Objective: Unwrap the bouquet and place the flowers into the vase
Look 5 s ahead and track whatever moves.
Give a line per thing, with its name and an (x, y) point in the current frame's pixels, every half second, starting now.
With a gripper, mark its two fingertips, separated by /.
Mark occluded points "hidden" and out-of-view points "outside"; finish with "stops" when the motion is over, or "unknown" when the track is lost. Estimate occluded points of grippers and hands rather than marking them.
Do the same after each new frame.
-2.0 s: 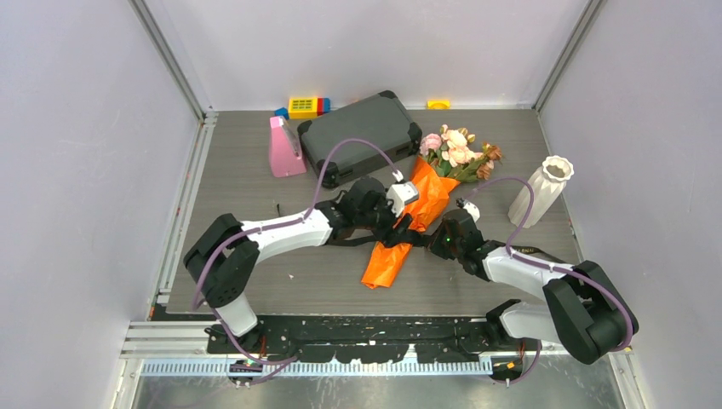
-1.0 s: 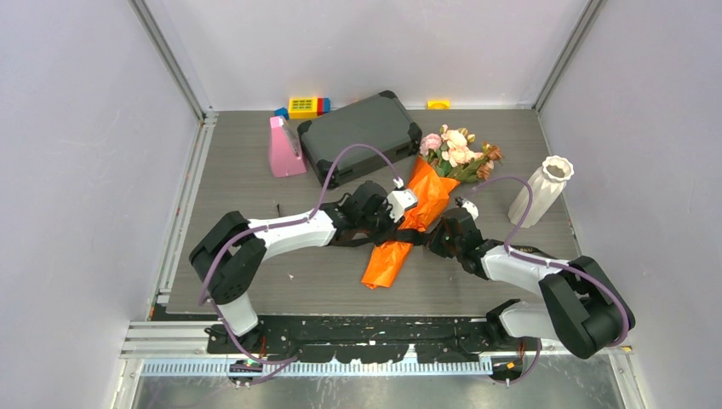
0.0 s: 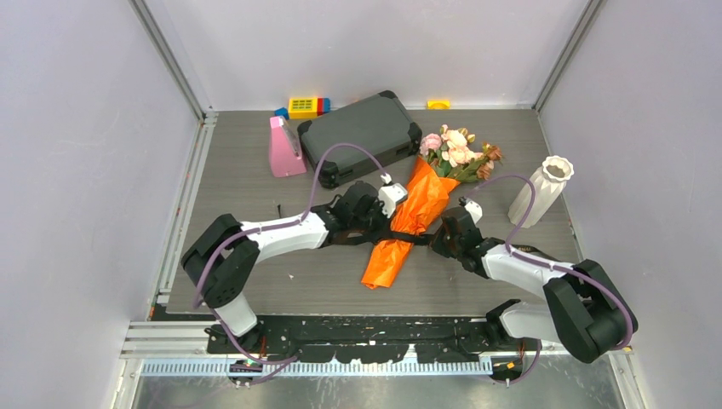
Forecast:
black ribbon: (408, 237) (401, 236) (395, 235) (389, 234) (386, 234) (386, 234) (386, 234) (387, 232) (391, 230) stops
robot's left gripper: (389, 232)/(390, 232) (379, 225)/(379, 225) (352, 228)/(352, 228) (340, 227)/(346, 228) (351, 210)/(367, 217) (383, 217)/(398, 231) (386, 223)/(395, 232) (391, 224)/(394, 227) (386, 223)/(386, 223) (357, 215)/(357, 215) (321, 224)/(337, 219)
robot's right gripper: (431, 241)/(431, 241) (433, 241)/(433, 241) (438, 242)/(438, 242) (441, 245)/(443, 246) (435, 236)/(451, 244) (418, 228)/(436, 231) (422, 227)/(434, 229) (429, 227)/(434, 227) (443, 226)/(443, 226) (466, 231)/(466, 231) (476, 235)/(478, 236)

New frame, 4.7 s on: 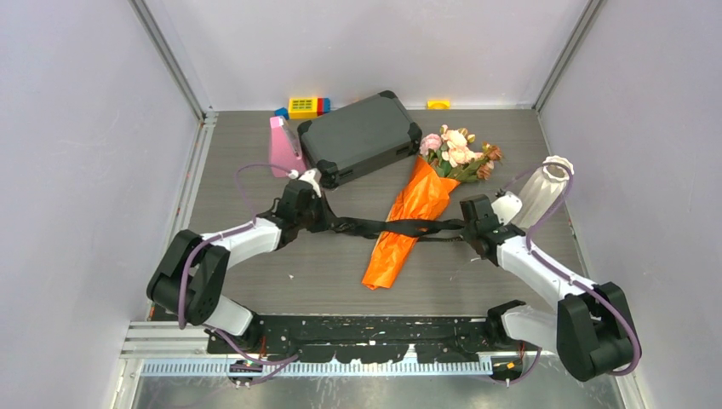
robot's left gripper: (338, 221)/(339, 221) (325, 212)/(346, 209) (384, 214)/(406, 227) (380, 219)/(401, 233) (384, 222)/(395, 230) (385, 222)/(388, 224) (384, 230)/(386, 231) (385, 236)/(386, 238) stops
robot's right gripper: (474, 233)/(474, 233) (468, 224)/(480, 233) (428, 220)/(451, 227) (413, 225)/(437, 229) (417, 223)/(433, 226) (432, 218)/(432, 219) (413, 216)/(424, 217) (387, 226)/(404, 223) (401, 222)/(419, 229) (399, 221)/(413, 234) (402, 222)/(402, 222)

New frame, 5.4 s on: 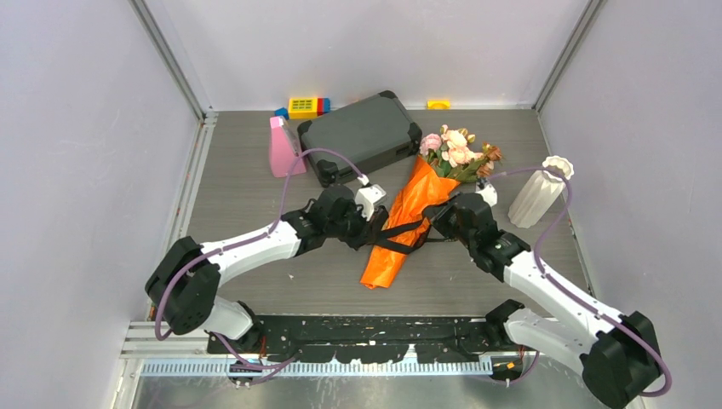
black ribbon: (400, 234) (408, 226) (417, 230) (404, 237) stops
robot's left gripper: (374, 237)/(375, 238) (345, 208)/(346, 208) (305, 201)/(306, 200) (286, 204)/(308, 198) (342, 221)/(364, 228) (389, 253)/(406, 266) (393, 257)/(406, 268) (393, 259)/(398, 264) (393, 258)/(394, 258) (384, 244)/(384, 244) (386, 239)/(387, 239)
robot's right gripper: (426, 211)/(426, 211) (489, 198)/(489, 198) (550, 207)/(550, 207) (540, 201)/(565, 229) (499, 192)/(531, 211) (469, 204)/(499, 217) (465, 205)/(493, 219) (462, 205)/(490, 219) (452, 208)/(480, 221) (429, 211)/(454, 222) (411, 219)/(429, 230)

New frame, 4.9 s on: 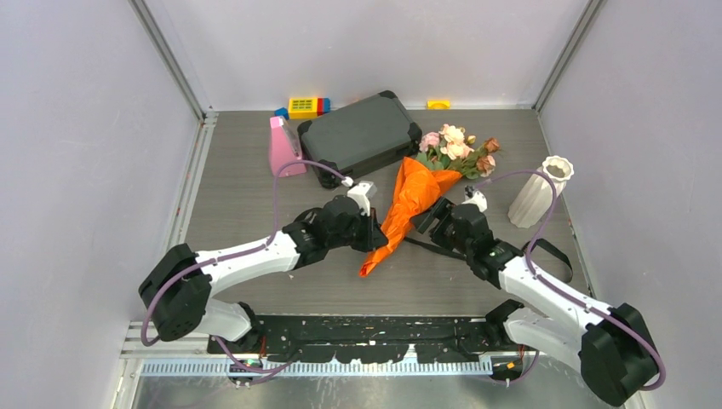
orange wrapping paper: (407, 211) (407, 212) (408, 215) (411, 217) (414, 219) (419, 220) (423, 221) (422, 221) (419, 215) (413, 217) (405, 222)
robot's left gripper: (386, 239)/(387, 239) (387, 240)/(388, 240) (384, 240)/(384, 240) (384, 243)/(388, 244) (378, 245)/(395, 253) (399, 265)/(412, 287) (416, 269)/(421, 298) (418, 261)/(423, 275) (410, 242)/(410, 243) (373, 238)/(374, 238) (343, 236)/(352, 235)
robot's right gripper: (412, 219)/(429, 230) (407, 215)/(420, 226) (408, 218)/(410, 219) (418, 217)/(418, 217) (429, 219)/(432, 220) (428, 207)/(456, 214) (455, 195)/(488, 207) (455, 197)/(488, 209) (456, 194)/(489, 207) (444, 203)/(475, 215) (430, 218)/(458, 229)

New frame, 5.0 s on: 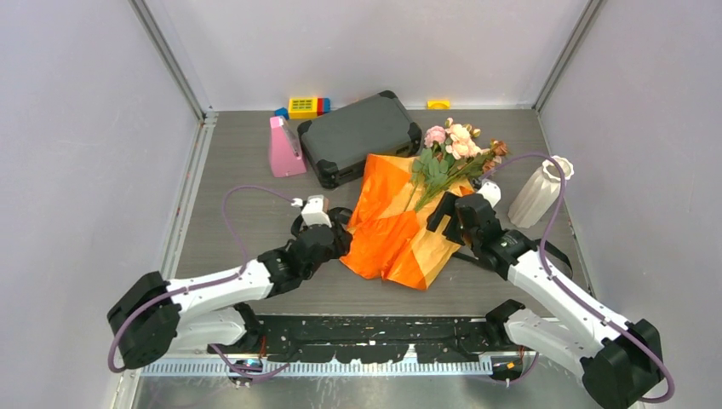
robot's left gripper: (340, 234)/(350, 234) (315, 217)/(334, 215) (360, 224)/(380, 227) (342, 236)/(361, 236) (342, 231)/(360, 231) (344, 229)/(362, 228) (345, 228)/(363, 227) (345, 229)/(364, 230) (354, 229)/(375, 233) (343, 244)/(364, 245) (342, 232)/(363, 233)
robot's right gripper: (430, 219)/(458, 230) (426, 224)/(452, 234) (427, 223)/(453, 233) (442, 225)/(471, 238) (454, 223)/(481, 241) (457, 234)/(473, 245) (471, 224)/(475, 226) (467, 227)/(492, 240) (427, 228)/(443, 236) (405, 253)/(418, 257) (413, 271)/(427, 276)

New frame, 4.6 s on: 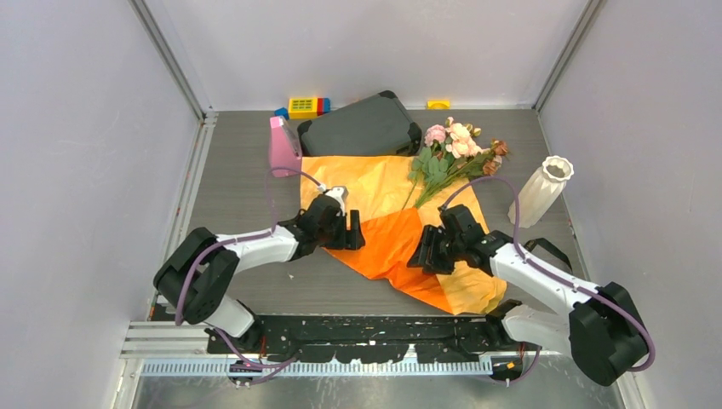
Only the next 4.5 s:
robot's left gripper: (342, 240)/(363, 241) (342, 230)/(362, 230) (331, 215)/(356, 218) (292, 213)/(317, 209) (295, 214)/(311, 209) (304, 211)/(308, 210) (307, 206)/(307, 206) (309, 190)/(309, 190) (303, 191)/(312, 187) (290, 184)/(309, 177)
robot's right gripper: (408, 265)/(422, 269) (414, 272)/(429, 277) (411, 251)/(435, 258) (412, 228)/(436, 236) (409, 229)/(430, 238) (411, 228)/(431, 238) (410, 231)/(428, 239) (407, 228)/(418, 235) (405, 225)/(408, 227) (403, 226)/(403, 226)

